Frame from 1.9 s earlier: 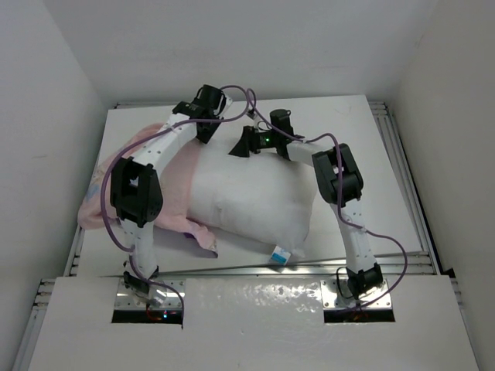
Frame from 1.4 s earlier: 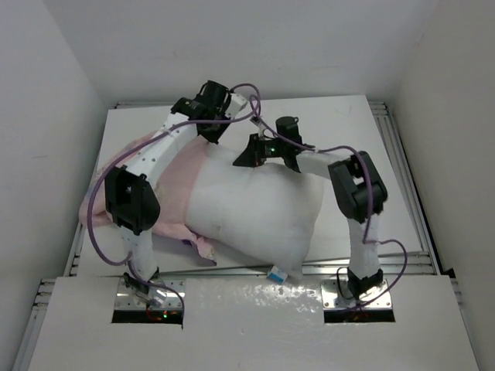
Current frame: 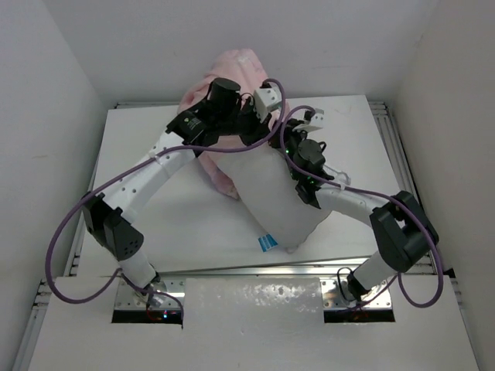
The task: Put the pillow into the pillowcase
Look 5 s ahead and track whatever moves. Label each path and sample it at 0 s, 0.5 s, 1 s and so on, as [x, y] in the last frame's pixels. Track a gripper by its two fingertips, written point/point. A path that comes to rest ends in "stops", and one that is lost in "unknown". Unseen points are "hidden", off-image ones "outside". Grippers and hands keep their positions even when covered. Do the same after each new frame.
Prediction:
white pillow: [267, 172] [272, 172] [280, 163] [286, 159] [288, 158] [280, 153] [265, 144] [255, 144] [247, 147] [244, 153] [245, 155]
pink and purple pillowcase: [230, 117] [230, 124] [241, 118] [241, 115] [241, 114] [234, 113] [219, 112] [205, 116] [191, 122] [185, 128] [184, 128]
robot's left gripper: [272, 134]/[273, 135] [259, 110]/[277, 134] [206, 147]/[229, 155] [218, 171]/[234, 176] [230, 162]/[246, 168] [239, 168]/[240, 168] [246, 161]/[247, 162] [257, 156]/[257, 157] [238, 173]/[240, 187] [226, 108]/[236, 120] [229, 102]/[240, 112]
robot's right gripper: [270, 117]/[271, 118] [281, 112]/[298, 121] [285, 127]/[311, 125] [294, 136]/[321, 126] [275, 184]/[297, 166] [281, 172]/[282, 172] [267, 144]/[268, 143] [261, 135]/[262, 135] [247, 152]/[257, 150] [266, 127]/[288, 124] [270, 112]/[290, 113]

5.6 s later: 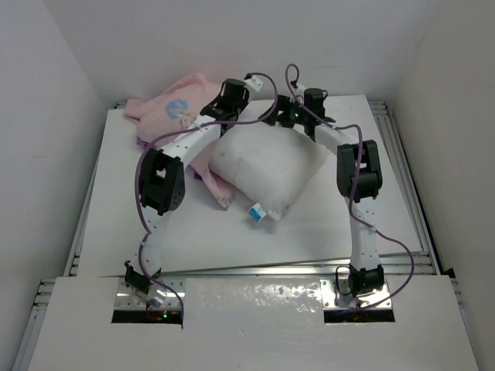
white pillow: [246, 156] [235, 169] [234, 175] [244, 171] [243, 173] [242, 174] [248, 174] [250, 169] [251, 166] [253, 163] [255, 160]
pink and purple pillowcase: [182, 128] [198, 128] [211, 126] [214, 124] [214, 124] [212, 125] [224, 127] [224, 124] [214, 125] stops
robot's left gripper: [228, 105]/[229, 106] [243, 108]/[244, 109] [267, 132]/[268, 133] [246, 118]/[256, 133] [237, 111]/[246, 123] [237, 114]/[238, 115] [252, 124]/[253, 125] [260, 136]/[261, 137] [242, 137]/[251, 148] [215, 120]/[237, 140] [177, 177]/[198, 190]
robot's right gripper: [259, 120]/[271, 121] [248, 142]/[249, 142] [253, 138]/[253, 138] [265, 134]/[266, 134] [260, 136]/[260, 136] [259, 139]/[259, 138] [254, 128]/[254, 128] [265, 120]/[266, 120] [269, 125]/[283, 128] [262, 124]/[287, 113] [238, 181]/[257, 159]

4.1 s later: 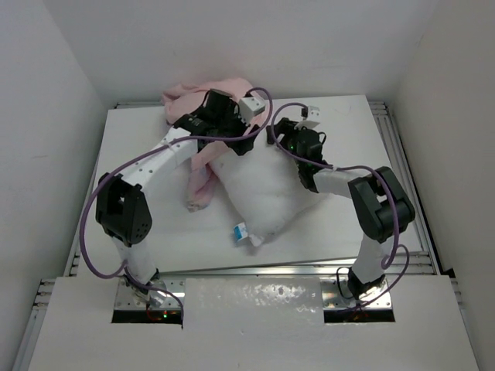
white pillow: [251, 165] [253, 163] [255, 160] [254, 158] [243, 148] [219, 143] [202, 161] [205, 169] [211, 170] stops
pink and purple pillowcase: [212, 125] [213, 124] [214, 124] [213, 122] [202, 119] [172, 125] [153, 151] [150, 165] [151, 166] [150, 162] [153, 162]
robot's left gripper: [240, 133]/[253, 147] [206, 120]/[229, 140] [177, 181]/[199, 194] [195, 184]/[200, 187] [208, 179]/[209, 180] [217, 170]/[217, 171] [225, 184]/[225, 185] [213, 169]/[215, 195] [127, 119]/[160, 131] [116, 123]/[151, 132] [111, 124]/[147, 133]
robot's right gripper: [268, 127]/[285, 129] [260, 127]/[284, 115] [238, 185]/[256, 163] [237, 188]/[246, 176] [234, 157]/[235, 156] [218, 132]/[219, 132] [217, 137]/[218, 137] [227, 165]/[245, 148] [191, 217]/[199, 189] [178, 202]/[188, 179] [191, 186]/[192, 185]

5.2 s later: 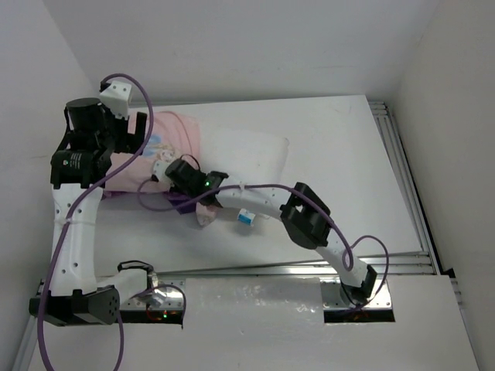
white pillow: [213, 168] [219, 192] [228, 189] [236, 178] [236, 179] [231, 171] [225, 162] [221, 154] [218, 145] [231, 119] [241, 111]
pink and purple pillowcase: [155, 162] [152, 180] [170, 160] [166, 134] [168, 135] [166, 137] [164, 139] [164, 141] [170, 143] [219, 119] [286, 104]
robot's left gripper: [100, 128]/[138, 136] [48, 64]/[99, 70] [118, 81]/[149, 91] [197, 144]/[215, 166] [196, 146]/[212, 163] [212, 143]/[213, 144] [227, 153]/[227, 154] [254, 147]/[254, 149] [257, 135]/[258, 136] [262, 56]/[264, 58] [245, 54]/[247, 56]
robot's right gripper: [191, 180]/[191, 179] [185, 184]/[186, 184] [236, 143]/[236, 143] [275, 106]/[292, 117] [302, 162]/[323, 170] [274, 198]/[290, 206] [254, 176]/[254, 176] [254, 158]/[254, 158] [250, 150]/[251, 150] [231, 79]/[233, 79] [210, 101]/[226, 93]

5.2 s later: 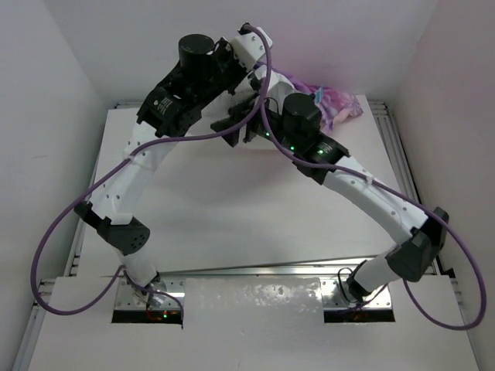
white pillow: [240, 116] [221, 156] [213, 149] [212, 150] [211, 151] [220, 159] [244, 175] [255, 162] [268, 154] [300, 193] [312, 207]
pink and purple pillowcase: [298, 107] [265, 118] [259, 118] [265, 120] [269, 121] [272, 123] [282, 126] [289, 111] [305, 102] [303, 124] [302, 133]
robot's left gripper: [243, 57]/[244, 59] [236, 40]/[237, 42] [235, 41]/[236, 42] [235, 43]/[236, 44] [210, 35]/[212, 36] [195, 68]/[203, 78] [213, 149]/[214, 150] [137, 26]/[139, 27] [197, 68]/[214, 84] [252, 164]/[258, 183] [249, 163]/[259, 187]
robot's right gripper: [214, 122]/[229, 108] [297, 120]/[317, 103] [253, 145]/[275, 121] [235, 130]/[259, 114] [253, 98]/[254, 98] [250, 70]/[251, 69] [249, 78]/[250, 77] [300, 38]/[301, 38] [291, 56]/[292, 56] [314, 104]/[315, 104] [329, 132]/[330, 132]

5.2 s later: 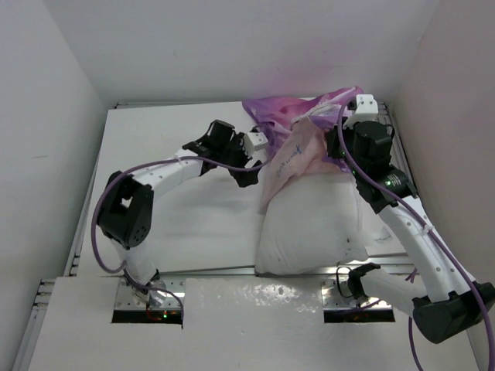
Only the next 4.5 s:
white pillow: [312, 207] [312, 207] [282, 179] [244, 121] [254, 107] [239, 88] [240, 76] [244, 86] [250, 144] [254, 128]
pink and purple pillowcase: [302, 134] [303, 134] [300, 123] [279, 85] [249, 63] [242, 75] [243, 88] [249, 105] [258, 117] [265, 122]
robot's left gripper: [249, 163]/[259, 183] [268, 180]/[274, 199] [267, 184]/[268, 185] [190, 37]/[192, 39] [163, 26]/[165, 27] [147, 7]/[149, 8] outside [145, 45]/[147, 46] [147, 47]/[149, 47] [113, 23]/[115, 24]
robot's right gripper: [327, 133]/[328, 133] [328, 133]/[328, 133] [330, 137]/[331, 137] [348, 36]/[349, 36] [318, 45]/[319, 45] [324, 7]/[325, 6] [334, 1]/[334, 1] [337, 57]/[338, 57] [334, 38]/[334, 38] [366, 15]/[367, 15]

